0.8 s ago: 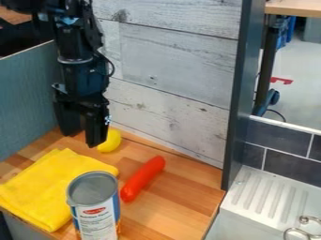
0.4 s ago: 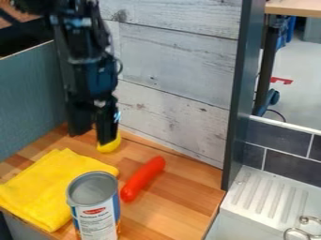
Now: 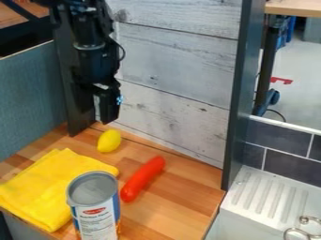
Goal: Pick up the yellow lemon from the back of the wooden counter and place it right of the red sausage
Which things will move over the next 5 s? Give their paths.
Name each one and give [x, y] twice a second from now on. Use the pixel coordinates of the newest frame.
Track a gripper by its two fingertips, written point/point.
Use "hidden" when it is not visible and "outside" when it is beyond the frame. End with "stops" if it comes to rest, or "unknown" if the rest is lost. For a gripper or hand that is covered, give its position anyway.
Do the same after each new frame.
yellow lemon: [109, 141] [109, 141] [109, 141] [109, 141] [109, 141] [107, 140] [103, 137] [97, 129] [92, 121] [127, 141] [153, 166]
black robot gripper: [83, 111]/[107, 123] [88, 115]/[111, 127] [92, 120]/[114, 131] [95, 125]/[116, 136] [97, 131]/[118, 142] [94, 133]/[115, 143] [91, 133]/[111, 142] [85, 128]/[106, 136] [80, 124]/[101, 130] [114, 144]/[138, 152] [140, 169]/[165, 178]

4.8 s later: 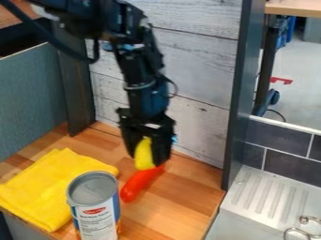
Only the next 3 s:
yellow lemon: [147, 153] [162, 185] [172, 205] [176, 206] [179, 205] [181, 204] [183, 202]
black robot gripper: [134, 157]/[160, 165] [148, 188]/[173, 199] [157, 207]/[183, 220] [162, 209]/[188, 222] [159, 198]/[187, 211] [156, 183]/[185, 197] [152, 169]/[182, 183]

